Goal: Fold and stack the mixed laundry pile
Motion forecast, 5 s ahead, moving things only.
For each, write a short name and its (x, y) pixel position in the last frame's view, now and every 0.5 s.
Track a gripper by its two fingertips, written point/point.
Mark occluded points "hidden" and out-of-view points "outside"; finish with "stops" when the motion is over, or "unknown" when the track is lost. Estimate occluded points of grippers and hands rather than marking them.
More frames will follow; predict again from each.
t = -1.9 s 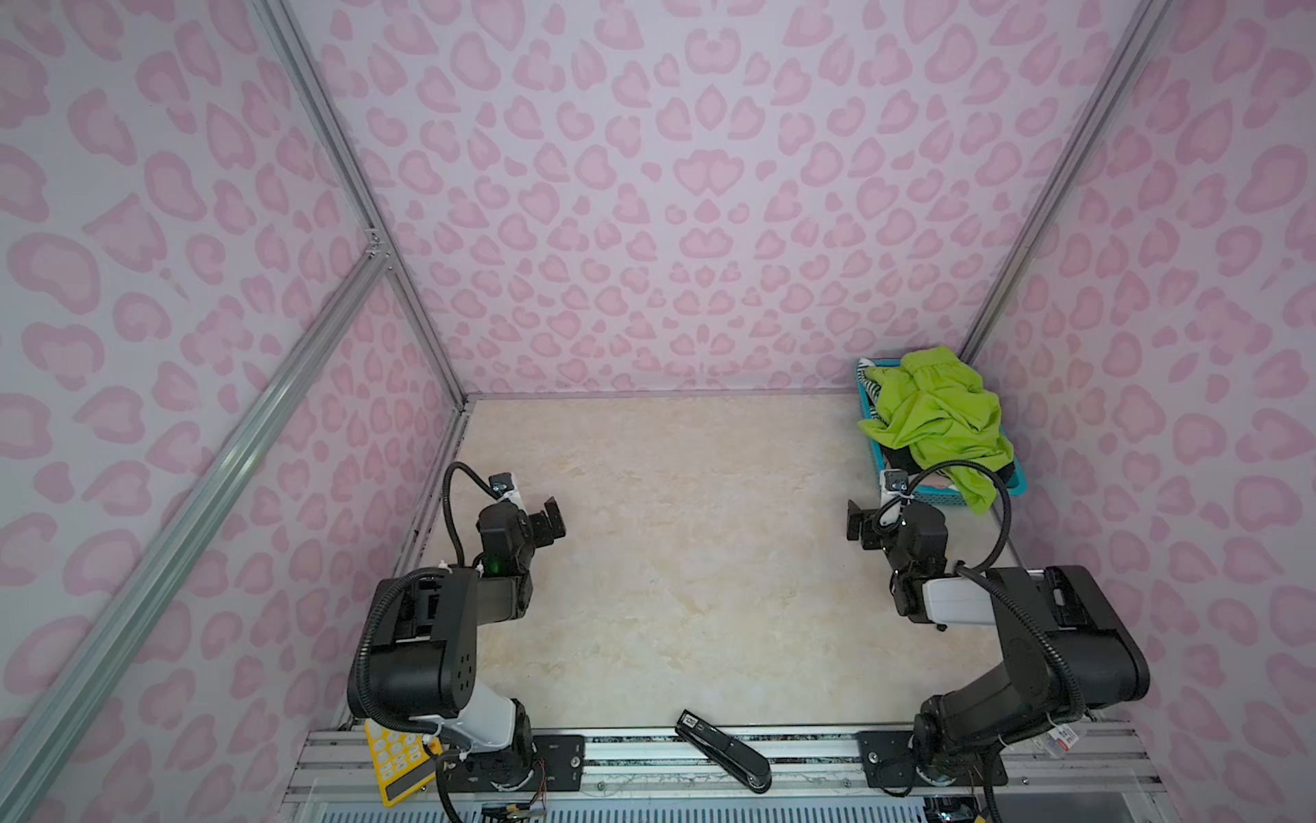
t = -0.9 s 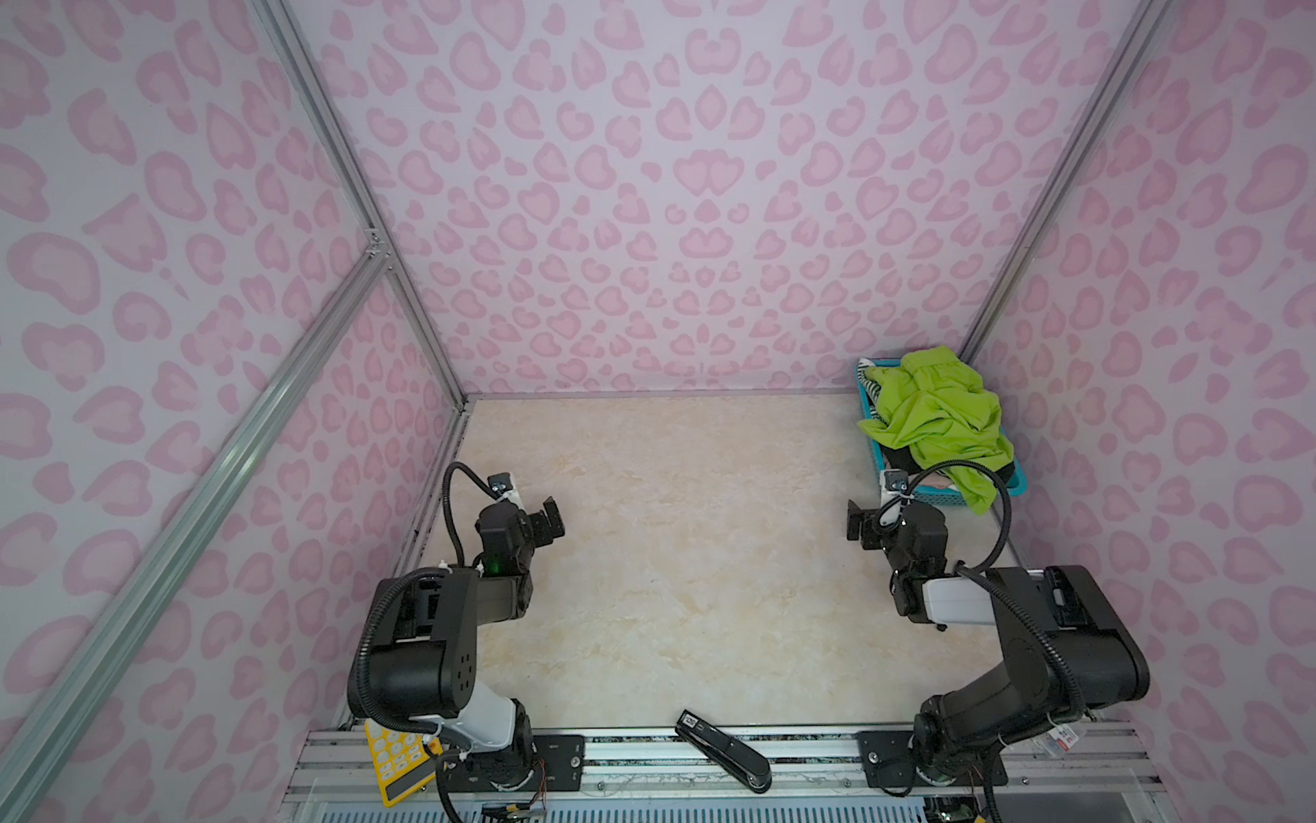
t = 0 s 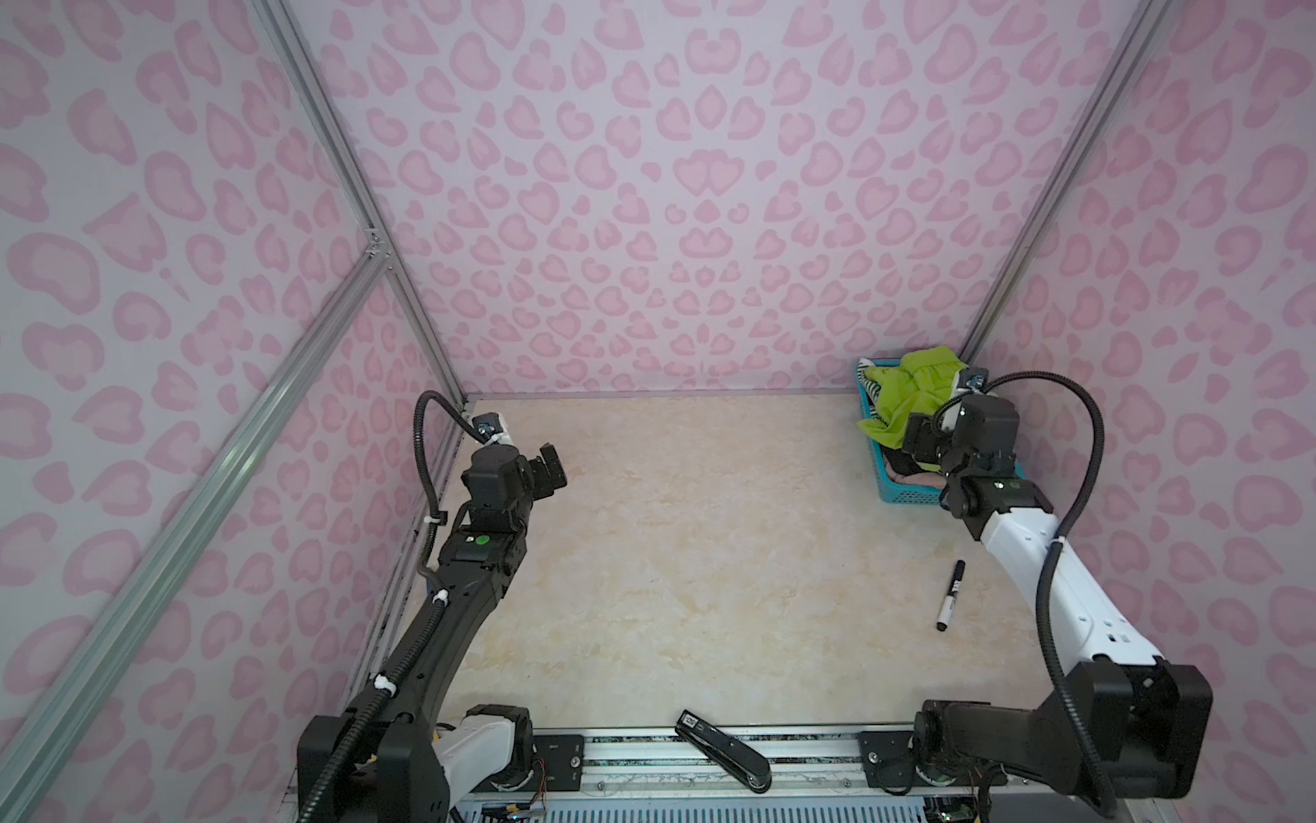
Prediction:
lime green shorts: (940, 416) (936, 417) (936, 418) (898, 428) (797, 476) (762, 474) (751, 465) (748, 459) (740, 474) (718, 502) (695, 470)
robot's left gripper: (497, 462)/(550, 447) (549, 475)/(602, 468) (547, 494)/(599, 485) (541, 494)/(593, 481) (538, 494)/(588, 483) (572, 523)/(611, 515) (608, 544)/(637, 537) (629, 530)/(629, 530) (573, 466)/(573, 466) (549, 501)/(549, 501) (506, 377)/(506, 377)
robot's right gripper: (917, 418)/(971, 425) (911, 418)/(945, 427) (916, 423)/(918, 423) (875, 338)/(875, 338) (716, 434)/(719, 432) (738, 491)/(762, 483) (805, 546)/(832, 547) (815, 531)/(816, 531) (846, 462)/(847, 462) (818, 474)/(819, 474) (796, 367)/(798, 367)

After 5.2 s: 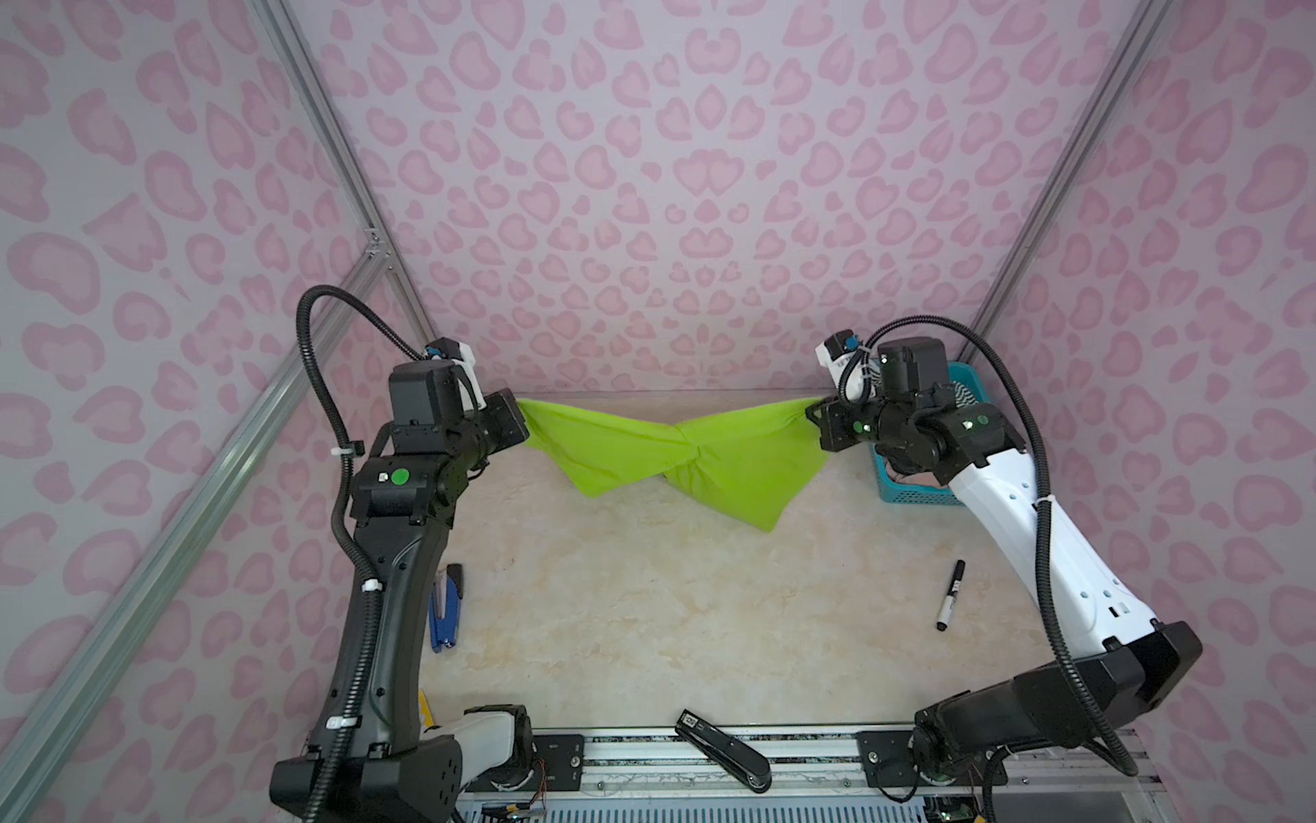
lime green shorts: (685, 453) (662, 516) (663, 516) (639, 502) (641, 500) (647, 500) (644, 502) (659, 530) (734, 551) (738, 545) (738, 540)
robot's left gripper: (517, 407)/(517, 407) (559, 545)/(559, 545) (587, 563)/(587, 562) (608, 611)/(609, 611) (600, 572)/(631, 555) (530, 532)/(561, 512) (511, 537)/(541, 515) (516, 537)/(545, 515) (532, 535)/(559, 513) (594, 541)/(619, 528) (588, 575)/(611, 562)
robot's right gripper: (808, 413)/(808, 413) (811, 565)/(816, 565) (771, 547)/(793, 543) (728, 507)/(743, 507) (732, 479)/(754, 475) (681, 592)/(704, 584) (654, 582)/(664, 579) (750, 547)/(750, 547) (830, 549)/(850, 536) (811, 604)/(835, 597) (796, 589)/(819, 586)

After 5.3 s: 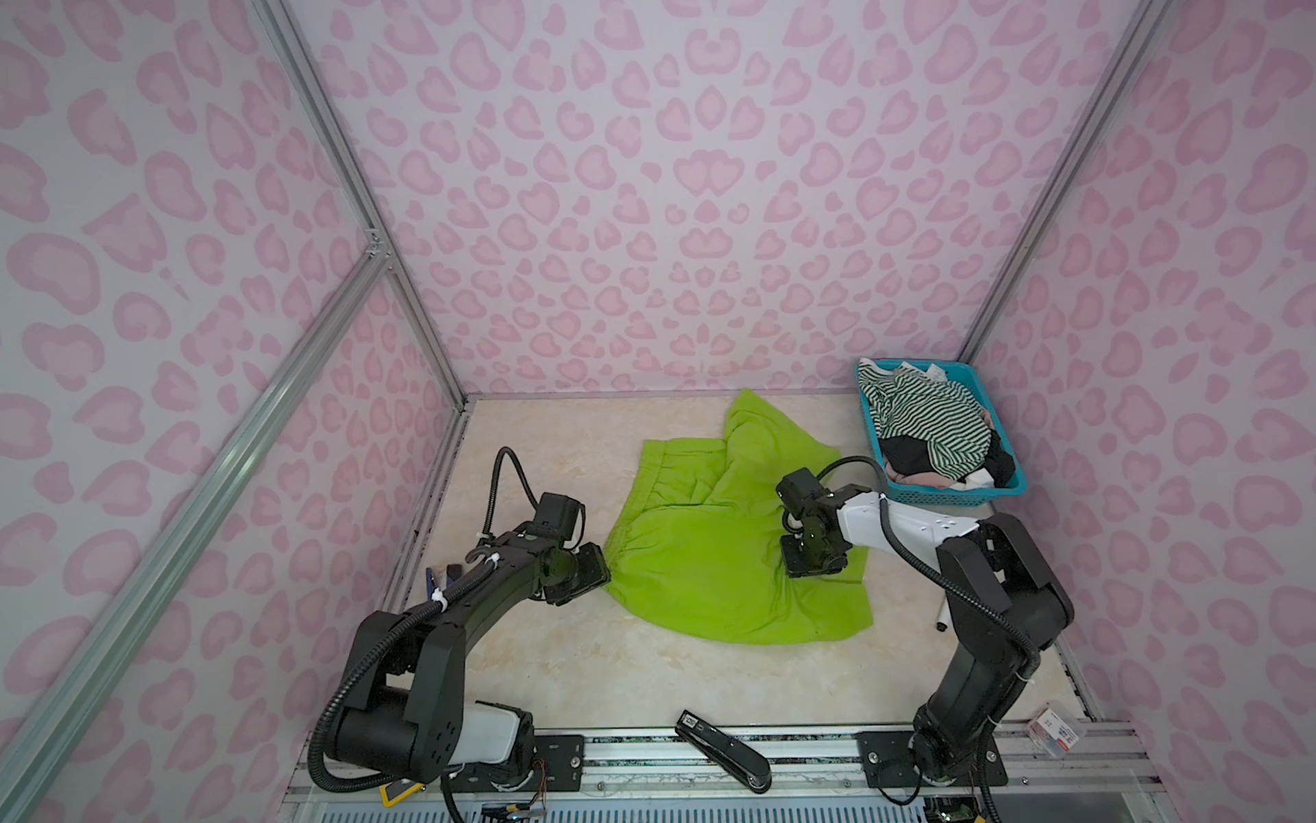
lime green shorts: (738, 537) (740, 539) (742, 547) (742, 547) (722, 562) (714, 570) (710, 570) (699, 529) (704, 536) (709, 541) (699, 526)
robot's left gripper: (583, 588)/(609, 575) (586, 586)/(615, 568) (586, 580)/(613, 554) (598, 566)/(598, 566) (569, 552)/(570, 551) (561, 573)/(562, 572) (554, 579)/(555, 578) (557, 557)/(558, 557) (565, 544)/(565, 544) (569, 543)/(570, 543) (564, 529)/(565, 529)
robot's right gripper: (791, 572)/(814, 569) (802, 584)/(825, 582) (816, 591)/(840, 590) (827, 604)/(852, 606) (838, 634)/(867, 637) (826, 670)/(856, 670) (826, 689)/(845, 690) (826, 582)/(826, 583) (832, 610)/(853, 614) (824, 648)/(852, 657) (832, 591)/(833, 591)

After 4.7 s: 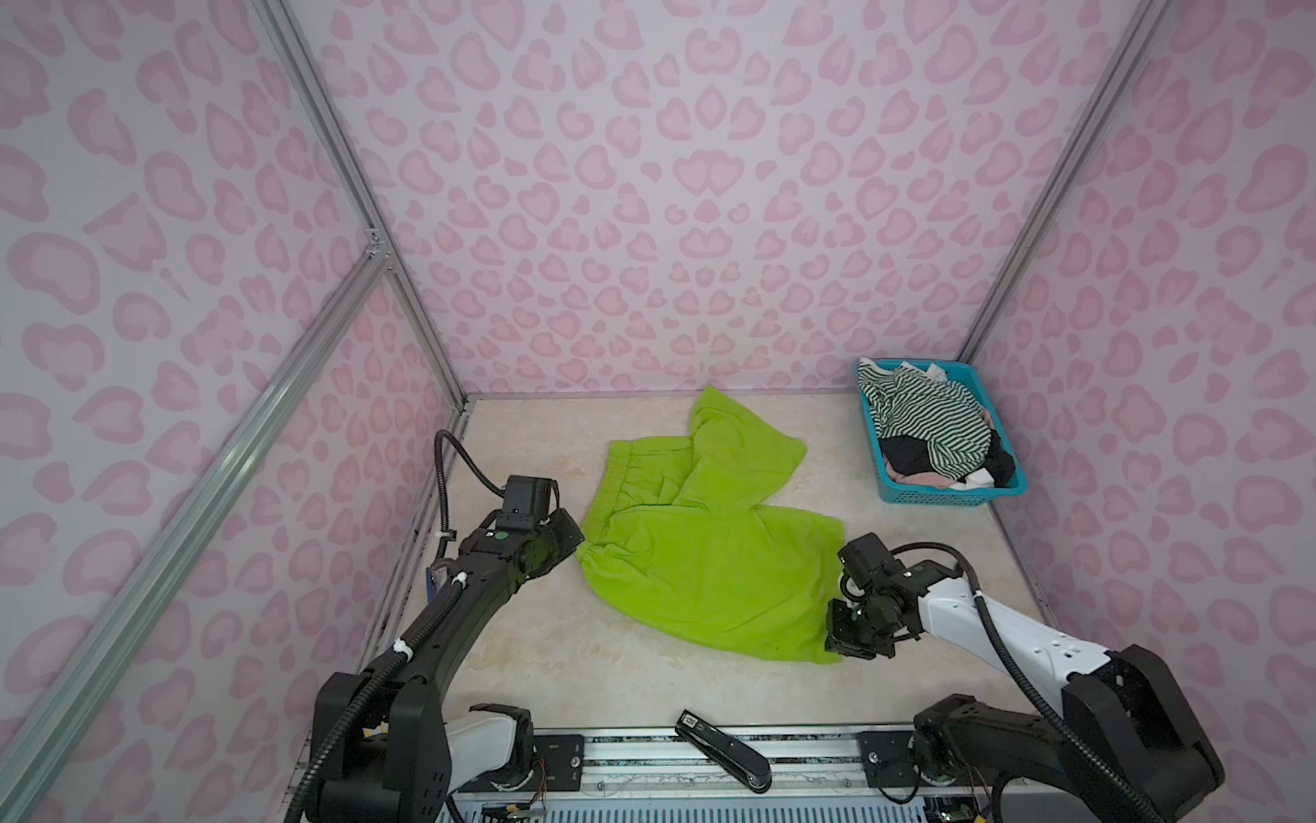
lime green shorts: (709, 541) (697, 522) (696, 518) (698, 516) (698, 516) (697, 516) (692, 502) (693, 462) (701, 412) (708, 362) (681, 478)
robot's left gripper: (569, 539)/(570, 539) (559, 522)/(560, 521) (560, 532)/(561, 532) (560, 536)/(561, 535) (560, 538)/(560, 538) (559, 538)/(560, 537) (554, 532)/(555, 532) (527, 467)/(528, 467) (546, 457)/(547, 456) (522, 283)/(523, 283) (546, 508)/(546, 507)
robot's right gripper: (826, 646)/(834, 649) (831, 529)/(832, 529) (813, 529)/(837, 530) (803, 564)/(821, 566) (794, 555)/(804, 557) (790, 560)/(800, 563) (805, 550)/(805, 550) (875, 466)/(875, 466) (851, 436)/(851, 436) (884, 272)/(885, 271) (816, 531)/(816, 531)

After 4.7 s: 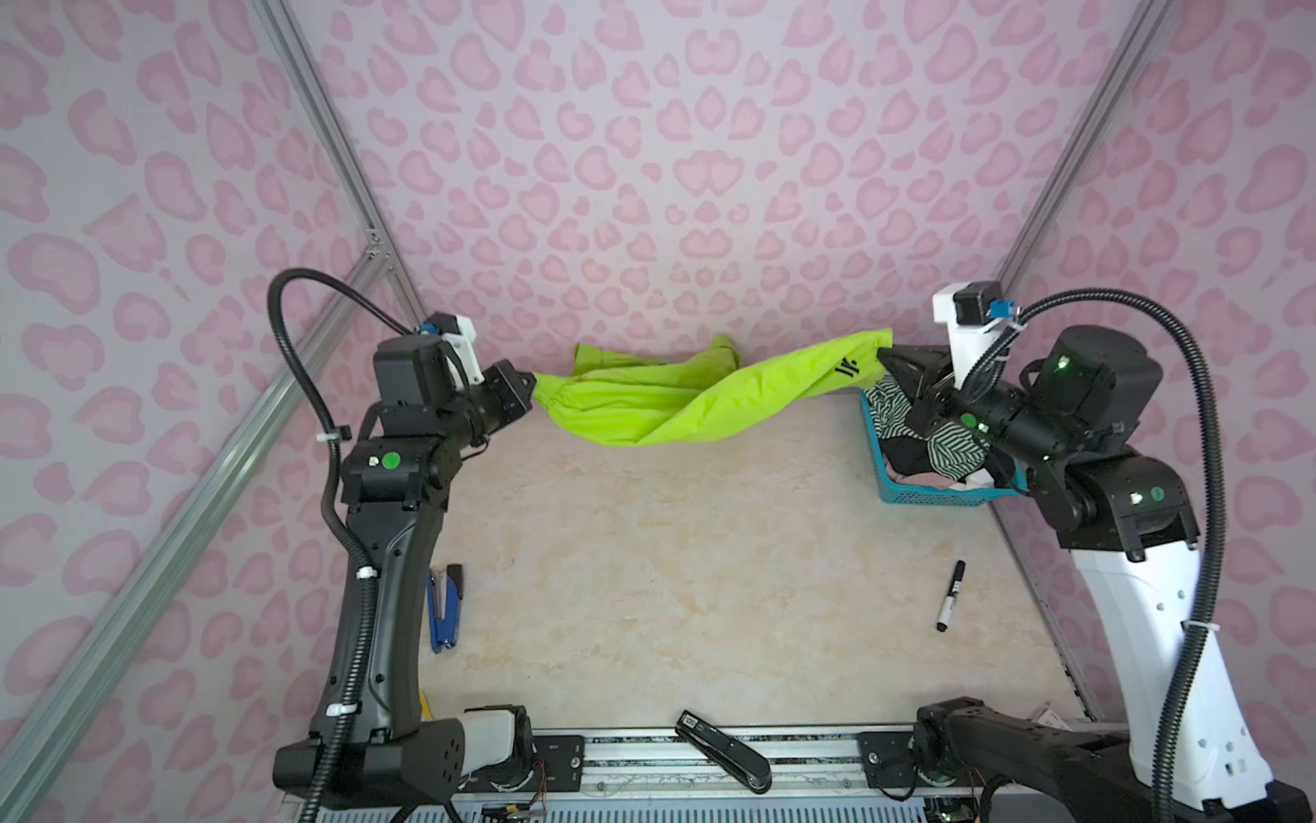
lime green shorts: (695, 393) (672, 535) (674, 544) (672, 555) (668, 564) (668, 564) (670, 554) (669, 550) stops
robot's left gripper: (531, 378)/(532, 378) (540, 525)/(541, 524) (536, 570)/(537, 570) (507, 580)/(531, 558) (525, 514)/(552, 493) (539, 506)/(555, 490) (539, 493)/(539, 492) (535, 487)/(535, 487) (536, 482)/(536, 481) (536, 479)/(537, 479) (511, 470)/(529, 450)
robot's right gripper: (878, 351)/(878, 351) (827, 573)/(827, 573) (824, 610)/(825, 610) (814, 588)/(838, 584) (802, 489)/(824, 493) (779, 490)/(792, 492) (798, 481)/(799, 481) (801, 530)/(813, 529) (786, 491)/(796, 491) (764, 466)/(769, 466) (765, 437)/(781, 435)

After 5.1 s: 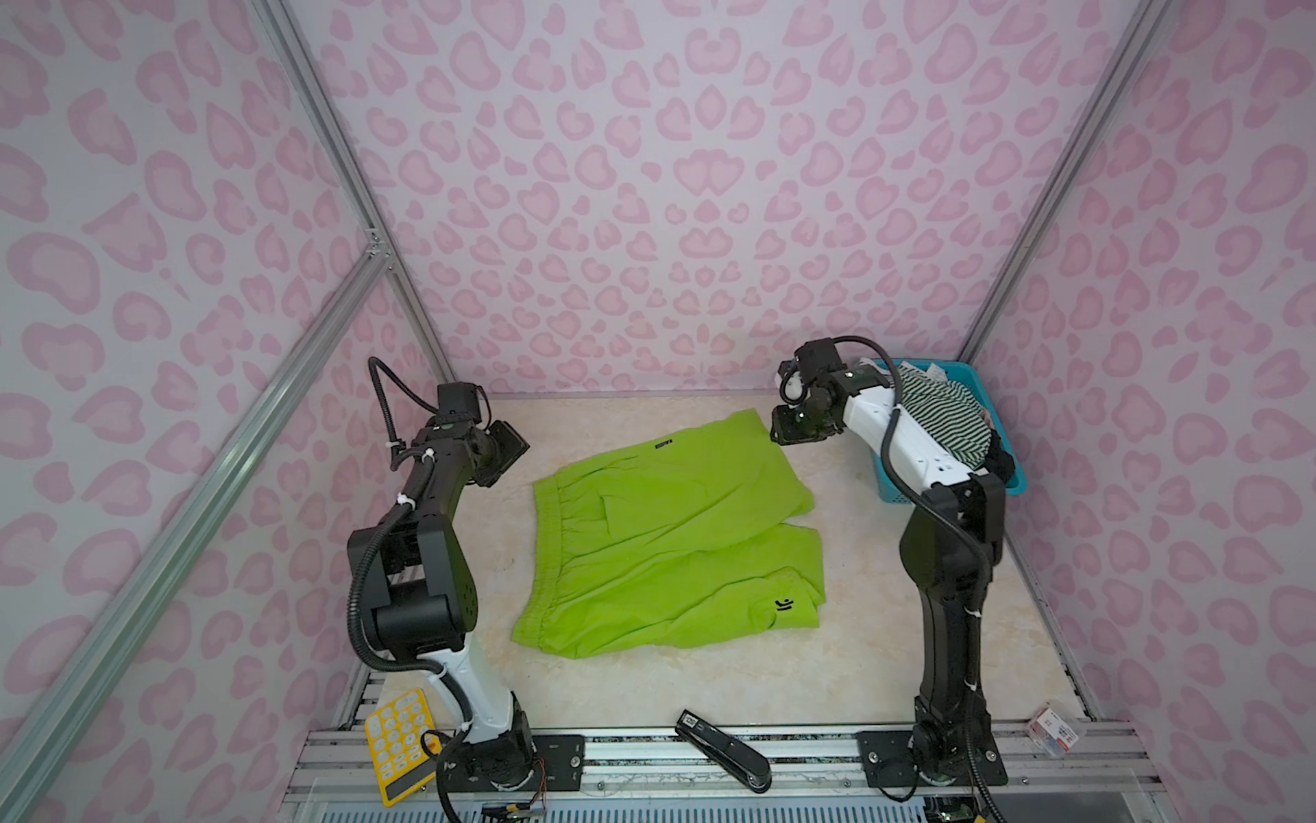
robot's left gripper: (504, 467)/(525, 446) (517, 565)/(542, 547) (509, 621)/(534, 600) (518, 635)/(536, 619) (523, 632)/(540, 617) (523, 632)/(540, 617) (522, 632)/(539, 617) (522, 632)/(538, 617) (515, 616)/(535, 599) (537, 653)/(561, 637) (514, 659)/(544, 637)
robot's right gripper: (773, 437)/(792, 435) (803, 565)/(830, 563) (796, 608)/(817, 610) (802, 593)/(802, 593) (811, 638)/(830, 642) (805, 613)/(825, 618) (791, 590)/(805, 594) (786, 575)/(792, 577) (805, 551)/(805, 551) (836, 540)/(836, 540) (799, 582)/(819, 585)

